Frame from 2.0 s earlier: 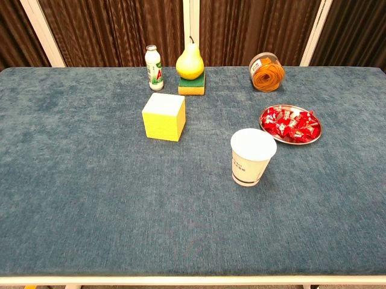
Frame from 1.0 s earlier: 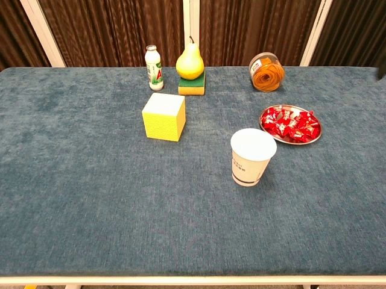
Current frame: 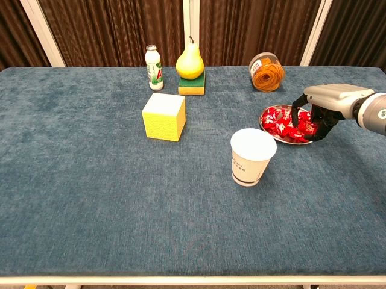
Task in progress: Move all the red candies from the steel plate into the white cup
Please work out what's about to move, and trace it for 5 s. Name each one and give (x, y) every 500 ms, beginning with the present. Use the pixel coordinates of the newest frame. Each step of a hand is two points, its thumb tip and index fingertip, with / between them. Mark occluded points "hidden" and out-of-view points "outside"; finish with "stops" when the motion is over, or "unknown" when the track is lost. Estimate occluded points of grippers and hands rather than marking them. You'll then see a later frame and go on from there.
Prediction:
red wrapped candy: (297, 134) (297, 133) (291, 109) (254, 121) (245, 154) (250, 164) stops
red wrapped candy: (281, 129) (281, 129) (281, 129) (281, 129) hidden (281, 129) (281, 129) (280, 128) (281, 121) (265, 118) (251, 137)
right robot hand: (305, 137)/(295, 126) (300, 140)/(291, 127) (295, 114)/(286, 102) (261, 126)/(248, 114) (264, 135)/(246, 125) (297, 111)/(282, 95) (294, 130)/(284, 118) (285, 134)/(278, 122) (283, 128)/(278, 116) (275, 124)/(265, 111) (264, 135)/(249, 123)

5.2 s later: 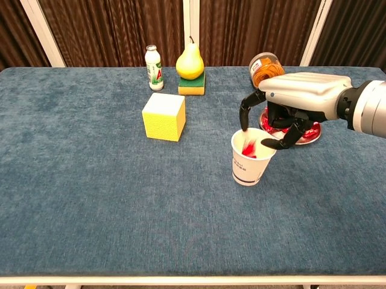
red wrapped candy: (271, 125) (272, 125) (272, 125) (274, 123) (267, 121) (257, 126) (242, 155) stops
right robot hand: (262, 142)/(245, 130) (289, 112)/(270, 87) (288, 127)/(279, 113) (275, 129)/(270, 118) (271, 125)/(264, 114) (263, 126)/(254, 115) (263, 132)/(249, 122) (308, 110)/(295, 95) (301, 126)/(292, 114) (292, 127)/(286, 117) (289, 129)/(283, 120)

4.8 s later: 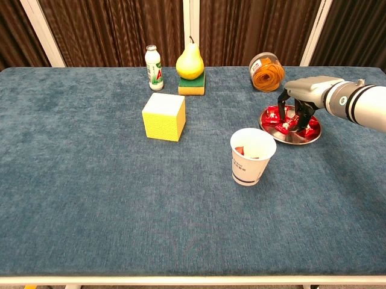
red wrapped candy: (286, 126) (286, 125) (263, 112) (253, 132) (246, 152) stops
red wrapped candy: (307, 131) (306, 131) (306, 131) (306, 131) (306, 131) (306, 131) (305, 129) (303, 125) (296, 115) (277, 117) (257, 145)
right robot hand: (289, 129)/(283, 119) (289, 129)/(284, 121) (267, 116)/(261, 106) (258, 135)/(250, 127) (264, 134)/(243, 119) (321, 113)/(312, 105) (313, 129)/(306, 120) (304, 131)/(298, 121) (293, 121)/(290, 114) (273, 115)/(268, 109) (254, 130)/(243, 125)

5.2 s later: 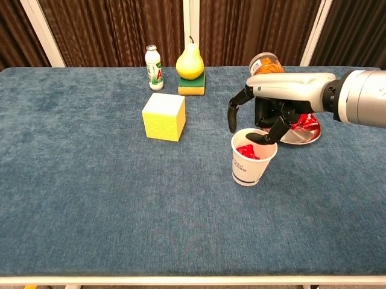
red wrapped candy: (297, 120) (297, 120) (297, 120) (297, 120) (296, 120) (273, 108) (262, 127) (261, 146) (261, 155) stops
right robot hand: (247, 136)/(233, 132) (280, 107)/(265, 97) (311, 113)/(302, 102) (299, 124)/(291, 114) (298, 125)/(293, 116) (274, 113)/(267, 104) (266, 130)/(258, 121) (275, 123)/(261, 111) (289, 107)/(273, 94) (289, 111)/(280, 104) (279, 120)/(270, 113)

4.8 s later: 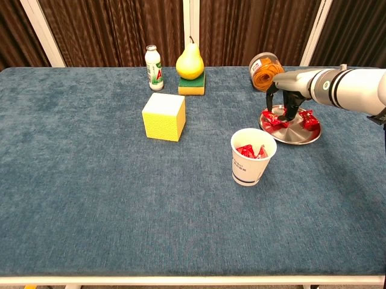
red wrapped candy: (272, 119) (272, 124) (275, 124) (275, 125) (275, 121) (270, 113) (252, 122) (253, 137) stops
right robot hand: (279, 118)/(270, 111) (281, 123)/(271, 116) (285, 125)/(276, 117) (282, 128)/(275, 119) (279, 124)/(273, 116) (273, 116)/(268, 108) (256, 125)/(245, 115) (265, 128)/(243, 115) (299, 105)/(286, 95) (306, 116)/(298, 109) (287, 120)/(280, 114)

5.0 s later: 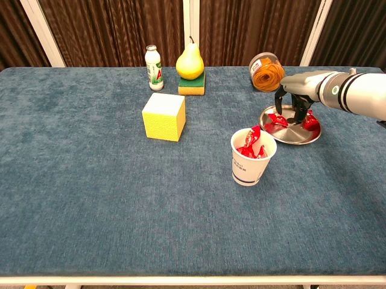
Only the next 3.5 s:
red wrapped candy: (278, 120) (277, 120) (279, 120) (273, 100) (259, 120) (247, 136) (238, 140) (238, 140)
right robot hand: (287, 120)/(280, 114) (282, 126)/(274, 114) (280, 124)/(276, 116) (278, 105)/(268, 94) (264, 125)/(253, 115) (262, 135)/(245, 124) (294, 119)/(258, 99) outside

